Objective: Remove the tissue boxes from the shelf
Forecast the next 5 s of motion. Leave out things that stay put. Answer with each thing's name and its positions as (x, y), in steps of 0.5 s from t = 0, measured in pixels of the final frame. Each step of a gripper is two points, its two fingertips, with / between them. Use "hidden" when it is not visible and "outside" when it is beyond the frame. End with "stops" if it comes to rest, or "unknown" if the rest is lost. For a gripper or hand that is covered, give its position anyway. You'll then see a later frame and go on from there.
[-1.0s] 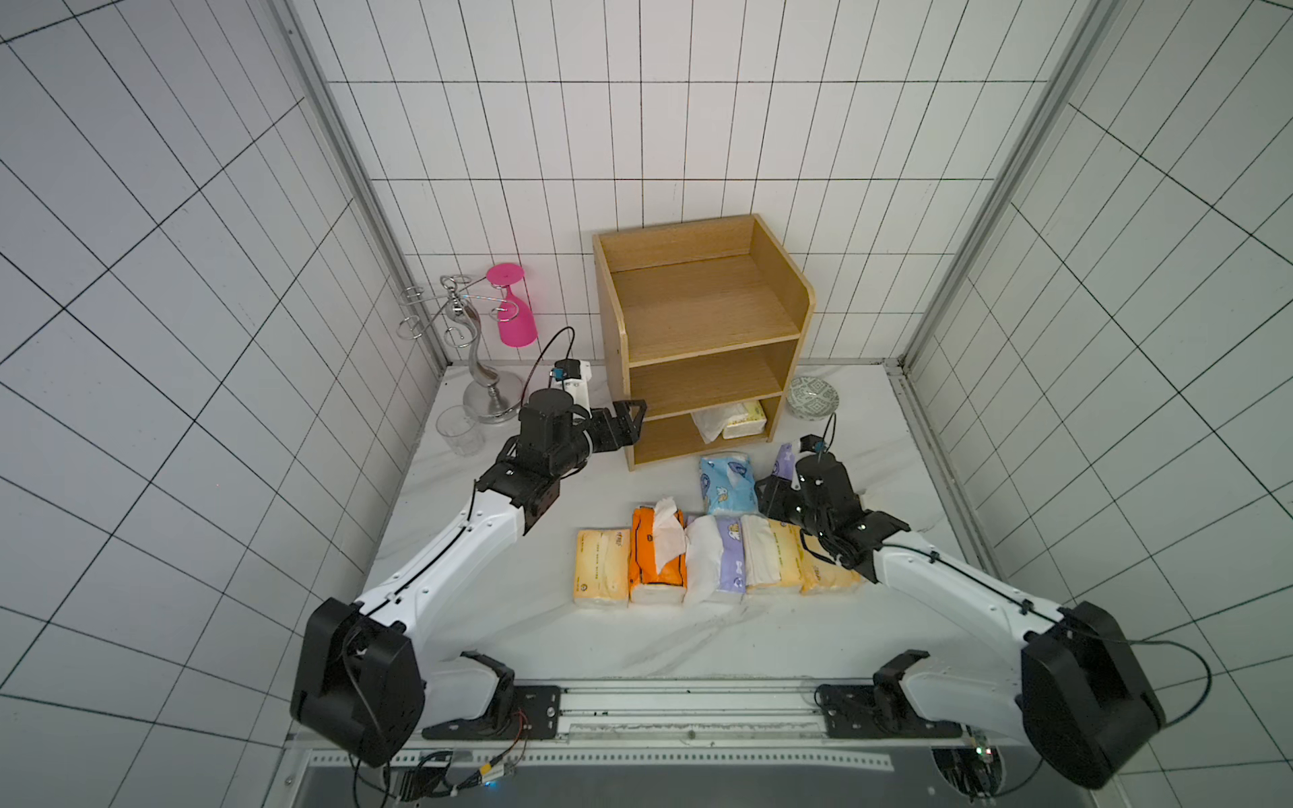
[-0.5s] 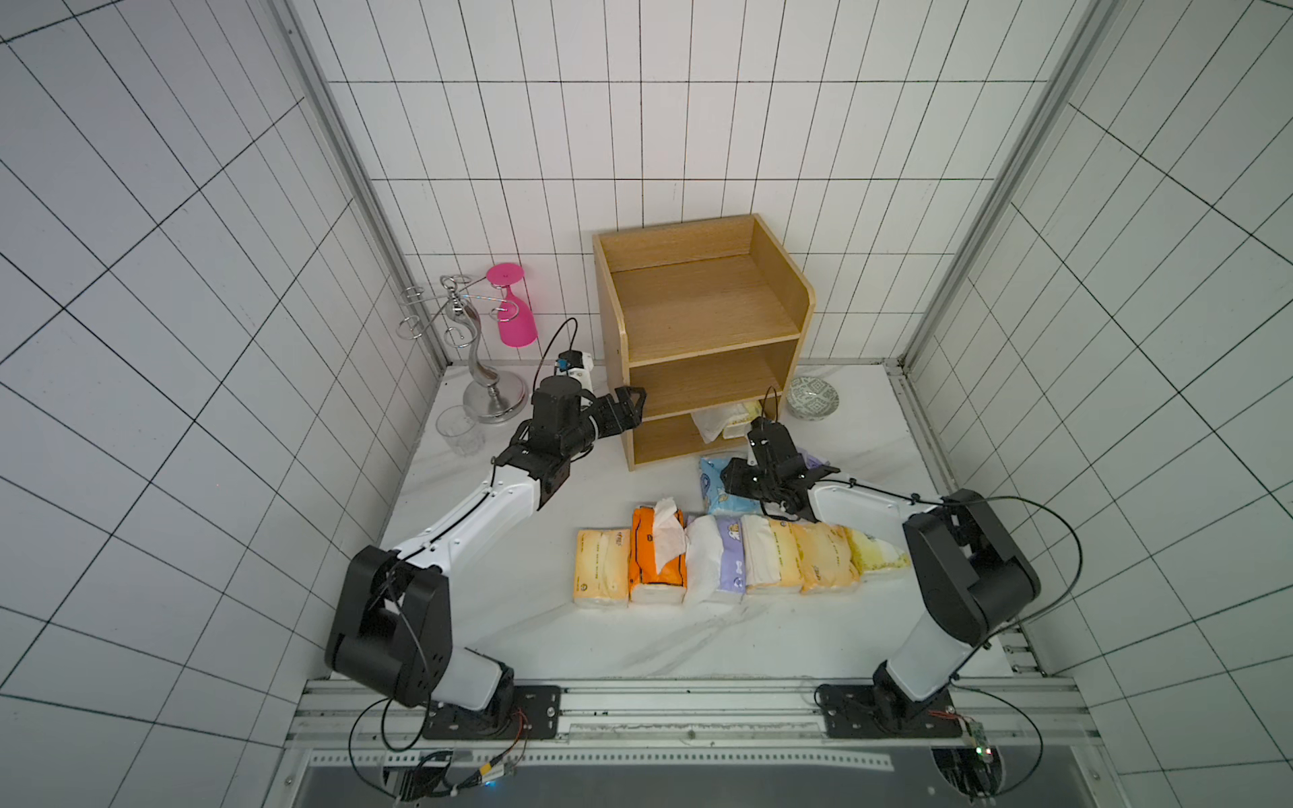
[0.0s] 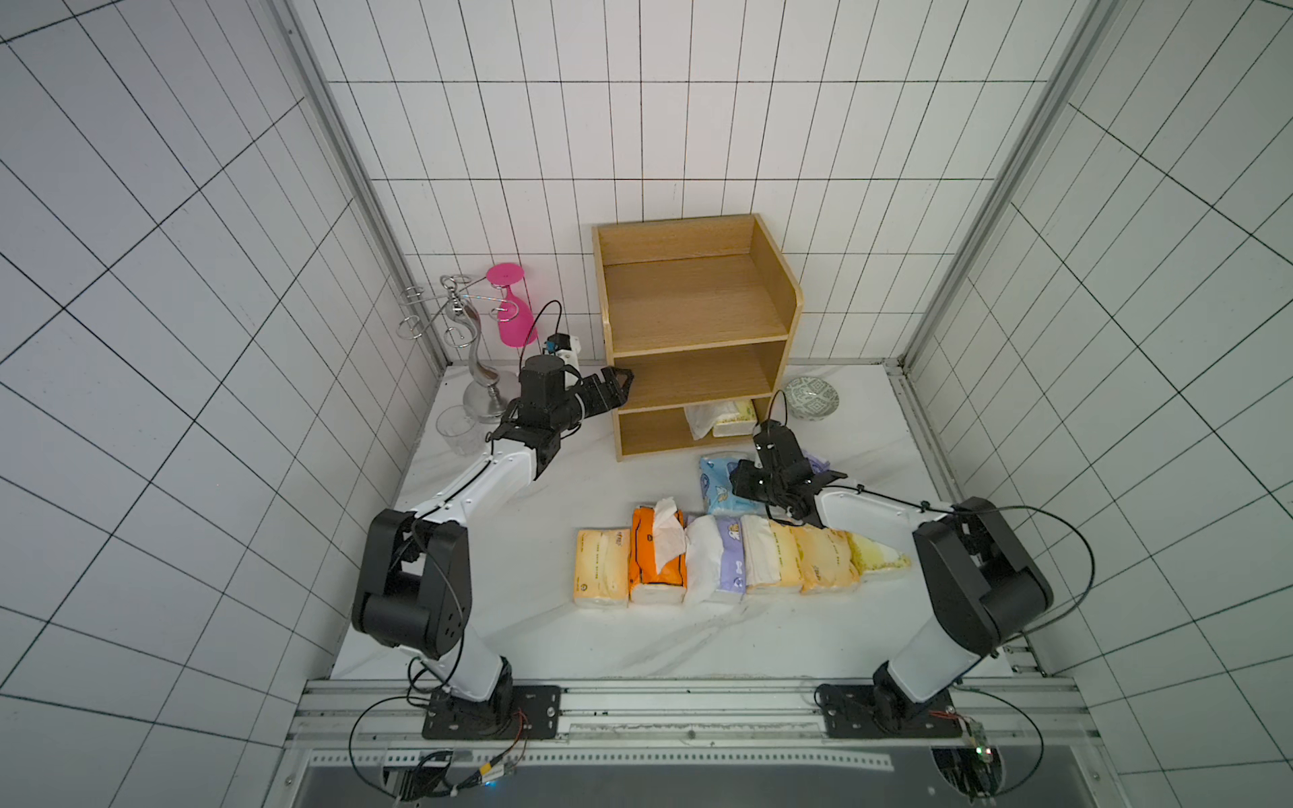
wooden shelf: (695, 331) (695, 331) (695, 331) (695, 331) (695, 331) (691, 331) (664, 325) (653, 323) stops
white and pale yellow tissue pack: (721, 418) (719, 418) (719, 418) (719, 418) (713, 416) (705, 417) (678, 424) (677, 427) (682, 437) (668, 456) (652, 482)
robot's left gripper: (596, 385)/(629, 374) (593, 386)/(625, 375) (589, 380)/(622, 371) (589, 382)/(623, 375) (593, 382)/(628, 376) (591, 386)/(626, 379) (580, 382)/(618, 376) (574, 387)/(611, 379) (567, 391)/(605, 383) (556, 385)/(595, 376) (547, 388)/(587, 377)
robot's right gripper: (728, 473)/(740, 476) (720, 429)/(736, 439) (719, 411)/(731, 426) (722, 417)/(732, 433) (729, 417)/(730, 419) (726, 419)/(726, 420) (698, 427)/(698, 427) (704, 433)/(704, 433) (714, 433)/(714, 434) (691, 457)/(691, 457) (677, 480)/(677, 481)

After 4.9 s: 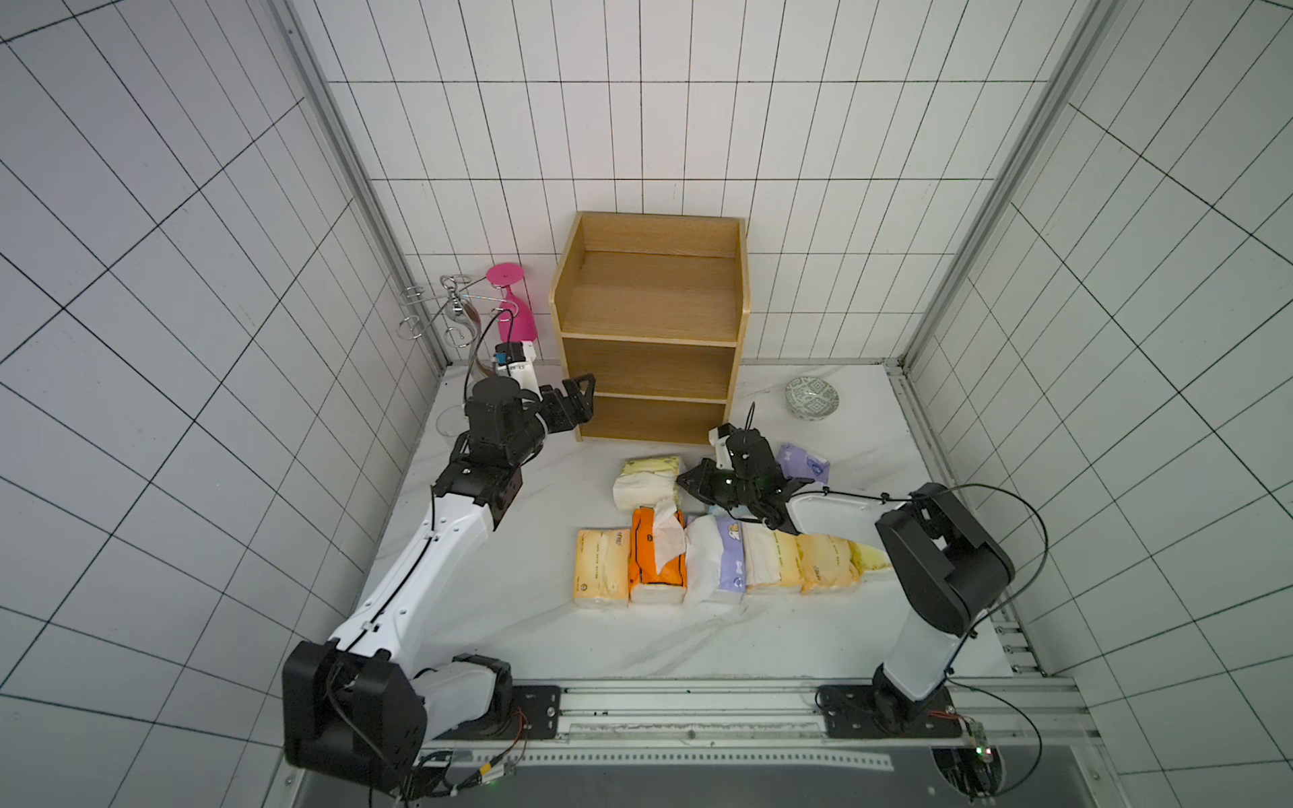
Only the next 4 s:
robot's left gripper: (550, 387)/(590, 378) (531, 385)/(569, 368) (552, 362)/(587, 351) (571, 358)/(609, 350) (564, 389)/(607, 385) (476, 478)/(523, 460) (473, 479)/(518, 463) (475, 463)/(520, 448) (476, 465)/(522, 451)
robot's right gripper: (676, 479)/(677, 479) (691, 471)/(708, 477) (758, 446)/(777, 452) (810, 463)/(847, 471) (860, 464)/(914, 480) (862, 469)/(912, 484) (857, 470)/(906, 483) stops

